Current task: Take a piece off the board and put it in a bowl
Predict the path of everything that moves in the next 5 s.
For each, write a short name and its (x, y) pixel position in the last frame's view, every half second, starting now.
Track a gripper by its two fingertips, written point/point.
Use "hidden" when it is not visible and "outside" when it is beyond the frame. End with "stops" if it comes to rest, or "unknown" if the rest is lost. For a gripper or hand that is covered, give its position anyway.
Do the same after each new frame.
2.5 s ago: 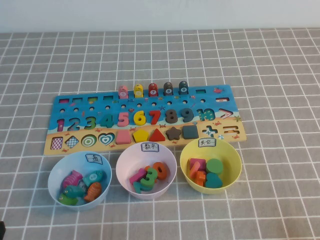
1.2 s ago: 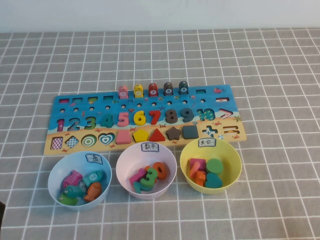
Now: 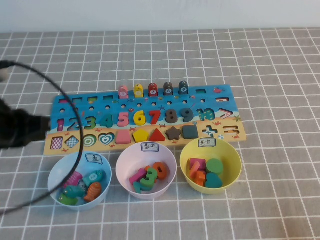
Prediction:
robot's left gripper: (40, 133)/(40, 133) (93, 110)/(93, 110) (98, 105)/(102, 105) (93, 112)/(108, 113) (97, 115)/(111, 116) (97, 117)/(113, 118) (96, 120)/(112, 121) (97, 118)/(113, 119) (96, 118)/(113, 119) (97, 122)/(113, 123) (100, 122)/(111, 122)

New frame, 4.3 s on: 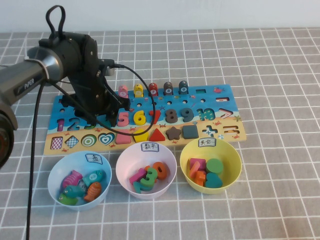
teal number 4 piece: (106, 120) (106, 120) (106, 120) (105, 119) (104, 115) (100, 111) hidden (122, 166) (141, 177) hidden hidden
robot's left gripper: (97, 122)/(113, 123) (98, 122)/(112, 123) (100, 122)/(111, 123) (100, 122)/(111, 122) (99, 118)/(109, 119) (97, 109)/(108, 111) (82, 131)/(94, 135) (95, 172)/(105, 178) (140, 186)/(149, 194) (144, 181)/(154, 187) (139, 177)/(149, 182)

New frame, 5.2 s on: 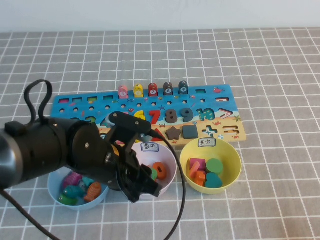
robot's left gripper: (138, 182)/(148, 187) (138, 184)/(148, 189) (139, 179)/(151, 186) (133, 173)/(154, 183) (121, 193)/(132, 200) (106, 192)/(110, 194) (44, 191)/(44, 192) (27, 213)/(27, 213) (27, 191)/(27, 191) outside outside

